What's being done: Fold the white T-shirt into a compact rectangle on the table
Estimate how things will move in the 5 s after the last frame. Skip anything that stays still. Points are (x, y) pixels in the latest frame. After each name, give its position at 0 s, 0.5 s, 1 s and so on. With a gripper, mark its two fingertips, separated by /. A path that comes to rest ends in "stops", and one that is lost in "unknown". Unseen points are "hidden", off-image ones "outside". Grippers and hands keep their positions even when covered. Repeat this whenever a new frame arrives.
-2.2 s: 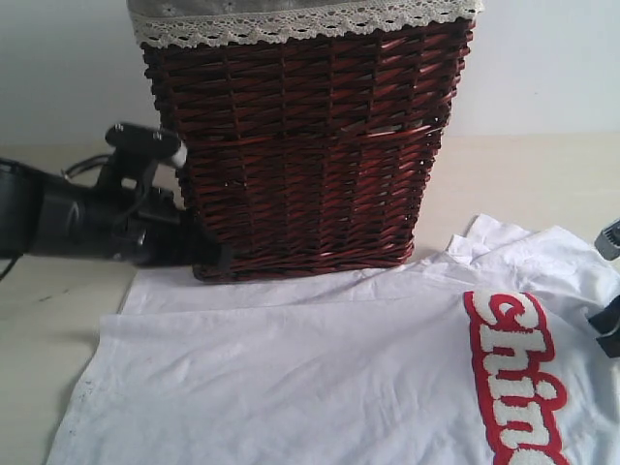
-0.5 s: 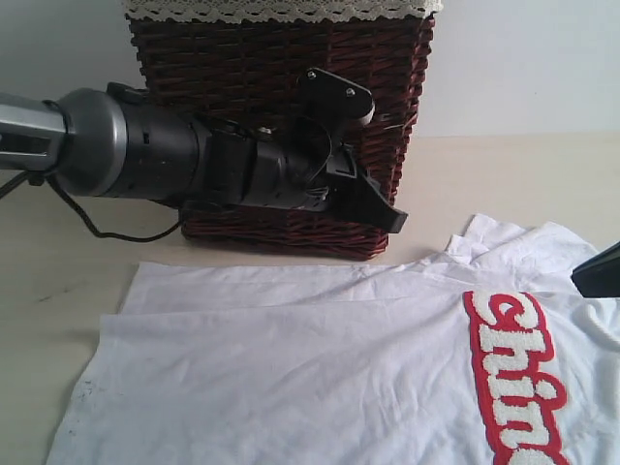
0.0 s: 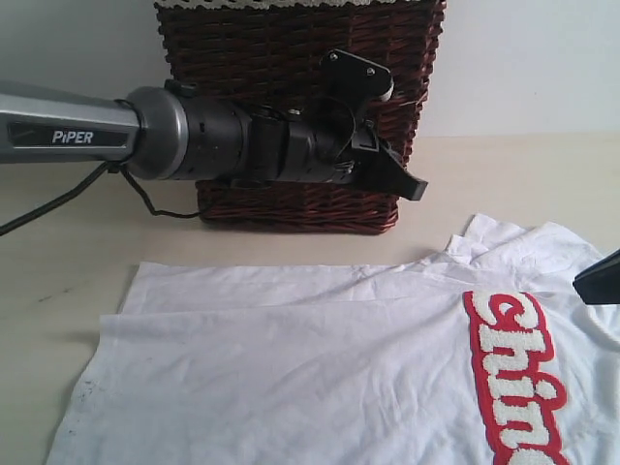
white T-shirt with red lettering: (358, 364) (358, 364) (358, 364) (358, 364) (354, 358) (340, 350) stops
robot's left gripper: (434, 160)/(434, 160) (445, 17)/(446, 17) (293, 278)/(294, 279) (251, 274)/(252, 275) (241, 266)/(241, 266) (224, 245)/(225, 245) (209, 141)/(210, 141) (283, 219)/(284, 219) (265, 329)/(265, 329) (272, 332)/(273, 332) (272, 332)/(273, 332)
robot's right gripper: (584, 288)/(584, 288) (609, 310)/(609, 310) outside outside outside outside outside (615, 420)/(608, 384) (575, 343)/(586, 310) (560, 313)/(577, 294) (564, 321)/(583, 305)

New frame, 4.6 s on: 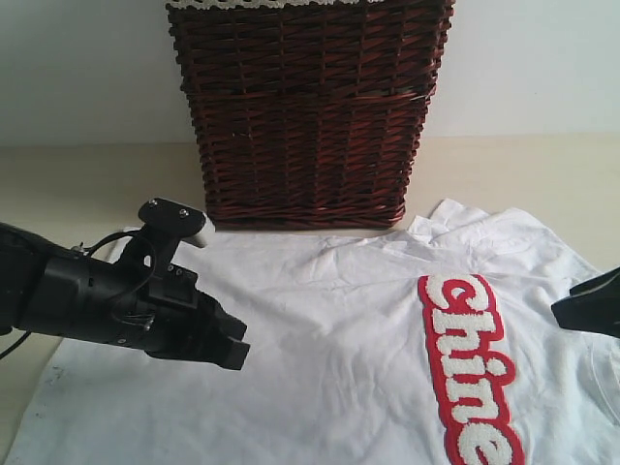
white T-shirt with red lettering: (337, 349) (337, 349) (337, 349) (337, 349) (337, 349) (337, 349) (340, 346) (351, 343) stops
robot's left gripper: (272, 332)/(273, 332) (272, 332)/(273, 332) (272, 332)/(273, 332) (272, 332)/(273, 332) (273, 331)/(273, 331) (273, 330)/(273, 331) (272, 330)/(273, 331) (272, 330)/(273, 331) (264, 326)/(264, 327) (272, 230)/(272, 231) (404, 122)/(404, 122)
robot's right gripper: (560, 312)/(579, 297) (564, 321)/(583, 305) (587, 273)/(615, 258) (551, 181)/(576, 175) (459, 184)/(474, 181) (466, 231)/(469, 231) (475, 211)/(477, 211) (512, 193)/(515, 193) (491, 177)/(494, 177) (466, 176)/(474, 168) (586, 101)/(592, 76)

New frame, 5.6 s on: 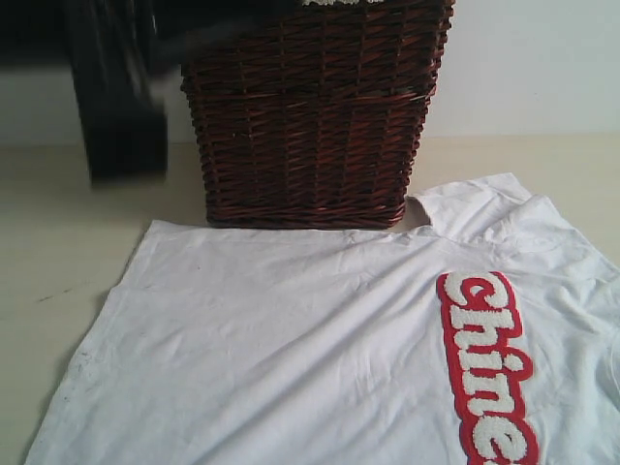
robot's left gripper: outside (249, 334)/(249, 335) (119, 290)/(128, 363) (128, 298)/(120, 359) (137, 322)/(137, 381) (165, 310)/(158, 365) (176, 289)/(167, 364) (159, 328)/(128, 408) (157, 345)/(126, 421) stops

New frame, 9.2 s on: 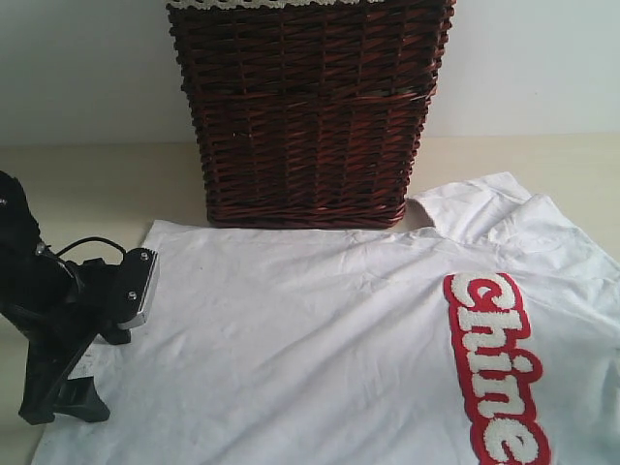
robot's right gripper: outside outside (594, 327)/(616, 271) outside outside outside outside outside outside outside outside

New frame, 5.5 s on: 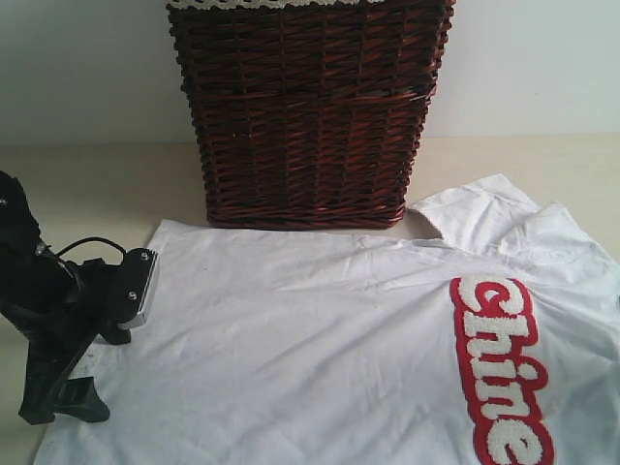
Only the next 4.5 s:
robot's right gripper: outside outside outside outside outside (618, 356)/outside (554, 312)/(569, 288) (618, 401)/outside outside outside

